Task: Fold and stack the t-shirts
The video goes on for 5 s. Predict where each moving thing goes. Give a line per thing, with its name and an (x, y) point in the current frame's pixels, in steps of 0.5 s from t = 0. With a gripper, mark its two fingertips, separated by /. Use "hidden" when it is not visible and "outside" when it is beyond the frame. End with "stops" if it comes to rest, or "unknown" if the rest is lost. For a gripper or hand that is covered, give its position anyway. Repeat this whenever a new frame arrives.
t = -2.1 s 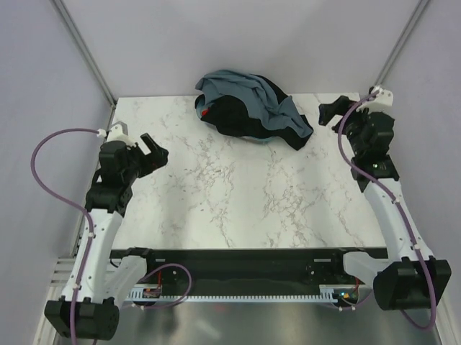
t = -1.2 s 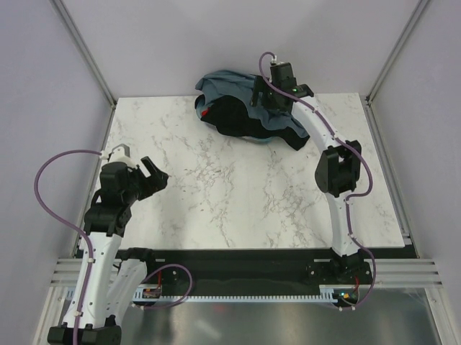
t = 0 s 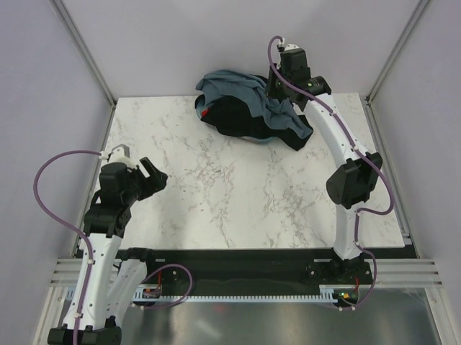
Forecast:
slate blue t-shirt: (254, 101) (254, 100) (254, 99) (254, 99) (254, 118) (252, 181) (261, 203) (262, 209) stops
black t-shirt: (251, 116) (251, 116) (251, 116) (251, 116) (251, 114) (250, 111) (251, 111) (251, 111) (270, 118) (314, 126) (350, 124)
light blue basket: (242, 116) (242, 116) (242, 116) (242, 116) (242, 116) (242, 116) (242, 116) (242, 116) (261, 123) (305, 130) (341, 125)
red garment: (207, 113) (207, 113) (207, 113) (207, 113) (207, 113) (207, 113) (207, 113) (207, 113) (227, 120) (273, 122) (312, 109)
robot's right gripper: (265, 92)/(270, 92) (257, 109)/(271, 109) (259, 116)/(265, 116) (262, 114)/(264, 114) (252, 87)/(253, 87) (258, 111)/(260, 110) (261, 147)/(285, 147) (271, 119)/(292, 123) (284, 125)/(284, 125) (362, 154)/(362, 154) (373, 145)/(373, 145)

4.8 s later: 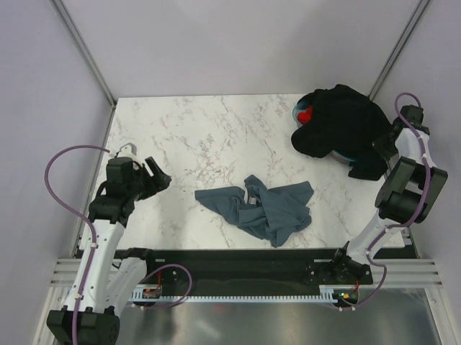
slate blue t-shirt: (262, 210) (262, 210) (262, 210) (262, 210) (262, 210) (262, 210) (262, 210) (266, 206) (272, 203) (279, 191) (259, 163)
black t-shirt: (346, 128) (355, 119) stops
light blue basket: (336, 129) (347, 120) stops
red garment: (305, 116) (320, 100) (323, 96) stops
robot's left gripper: (153, 186)/(169, 178) (154, 186)/(170, 179) (155, 187)/(170, 179) (155, 187)/(171, 179) (156, 187)/(172, 180) (156, 187)/(172, 179) (156, 186)/(171, 179) (175, 189)/(191, 183) (195, 199)/(209, 194) (202, 188)/(202, 188) (142, 116)/(142, 116)
robot's right gripper: (373, 154)/(373, 154) (379, 148)/(379, 148) (365, 117)/(377, 137) (269, 196)/(287, 197) (263, 227)/(277, 223) (273, 221)/(280, 219) (280, 212)/(280, 212) (319, 162)/(319, 162) (342, 157)/(342, 157) (339, 154)/(339, 154) (362, 130)/(362, 130)

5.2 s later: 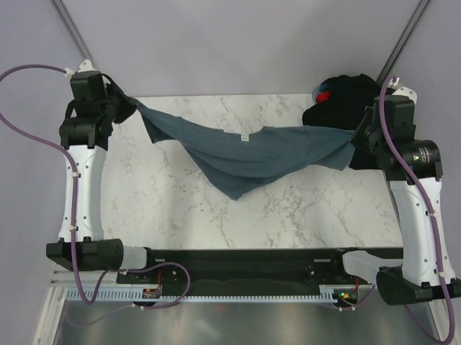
slate blue t-shirt: (243, 149) (209, 130) (239, 142) (261, 157) (261, 157) (261, 157) (260, 152) (252, 121) (248, 148) (247, 152) (247, 152)
robot's left gripper: (135, 102)/(135, 102) (83, 26)/(83, 26) (202, 60)/(204, 59) (195, 133)/(206, 128) (215, 185)/(225, 184) (222, 188)/(232, 187) (219, 181)/(219, 181) (180, 71)/(182, 70) (197, 156)/(207, 156) (207, 181)/(221, 182) (218, 183)/(234, 181)
robot's right gripper: (357, 134)/(357, 134) (357, 117)/(357, 117) (358, 130)/(358, 130) (344, 137)/(344, 137) (336, 148)/(336, 148) (335, 153)/(335, 153) (333, 157)/(333, 157) (356, 127)/(356, 127) (334, 155)/(334, 155) (328, 161)/(328, 161) (327, 163)/(327, 163)

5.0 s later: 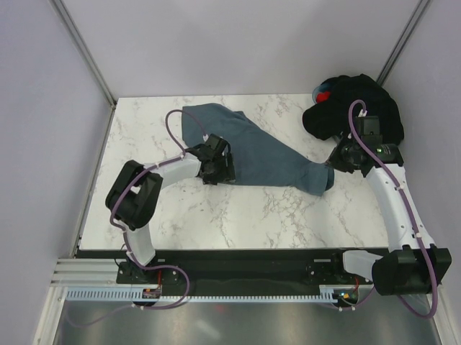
slate blue t-shirt: (247, 152) (249, 152) (248, 171) (246, 191) (247, 190) (248, 184) (248, 158) (245, 158) (245, 158) (246, 157) (251, 154)
robot's left gripper: (218, 183)/(234, 181) (217, 164)/(217, 164) (188, 129)/(193, 128) (202, 159)/(210, 158) (219, 207)/(226, 209) (217, 184)/(223, 184) (214, 147)/(221, 146) (190, 189)/(202, 187) (198, 193)/(211, 188) (208, 184)/(208, 184) (195, 165)/(195, 165)
robot's right gripper: (327, 163)/(327, 163) (328, 165)/(328, 165) (350, 148)/(350, 148) (324, 136)/(324, 136) (325, 164)/(325, 164) (324, 162)/(324, 162) (316, 162)/(316, 162) (314, 167)/(314, 167) (315, 169)/(315, 169) (316, 171)/(316, 171) (325, 151)/(325, 151)

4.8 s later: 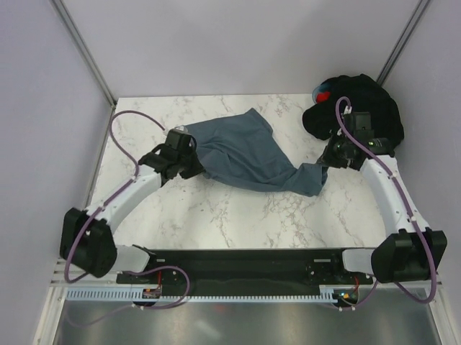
slate blue t-shirt: (247, 155) (256, 154) (249, 191) (266, 208) (224, 192) (210, 182) (219, 180) (239, 180) stops
robot's left gripper: (204, 170)/(204, 170) (176, 147)/(176, 147) (119, 140)/(119, 140) (126, 119)/(126, 119) (151, 124)/(162, 119) (146, 152)/(162, 143) (154, 183)/(168, 175) (156, 185)/(170, 176) (158, 202)/(167, 193) (150, 220)/(157, 208) (156, 205)/(156, 205)
robot's right gripper: (319, 161)/(319, 161) (347, 129)/(347, 129) (454, 158)/(454, 158) (409, 74)/(409, 74) (290, 81)/(310, 90) (282, 128)/(303, 135) (248, 171)/(266, 179) (285, 165)/(303, 176) (266, 166)/(288, 169) (293, 194)/(316, 202) (283, 235)/(306, 242)

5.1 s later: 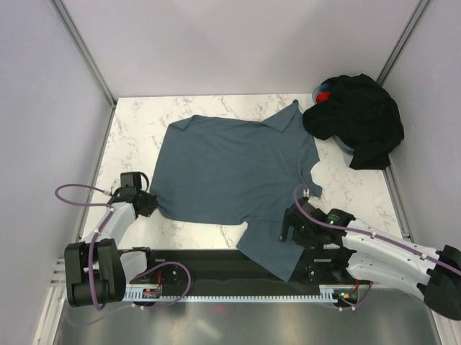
slate blue t-shirt: (241, 180) (241, 180) (241, 180) (240, 168) (241, 157) (242, 151) (242, 151) (242, 151) (242, 151) (244, 136) (238, 148)
robot's left gripper: (156, 205)/(156, 205) (156, 205)/(156, 205) (156, 206)/(156, 206) (150, 180)/(150, 180) (154, 160)/(154, 160) (160, 155)/(163, 152) (151, 176)/(165, 161) (155, 185)/(167, 170) (161, 174)/(164, 170) (158, 134)/(158, 134) (141, 161)/(141, 161)
robot's right gripper: (280, 241)/(303, 247) (277, 256)/(298, 260) (288, 256)/(288, 256) (284, 197)/(284, 197) (302, 164)/(302, 164) (300, 134)/(310, 137) (301, 166)/(323, 174) (297, 192)/(316, 201) (306, 191)/(317, 196) (307, 148)/(307, 148) (316, 163)/(316, 163)

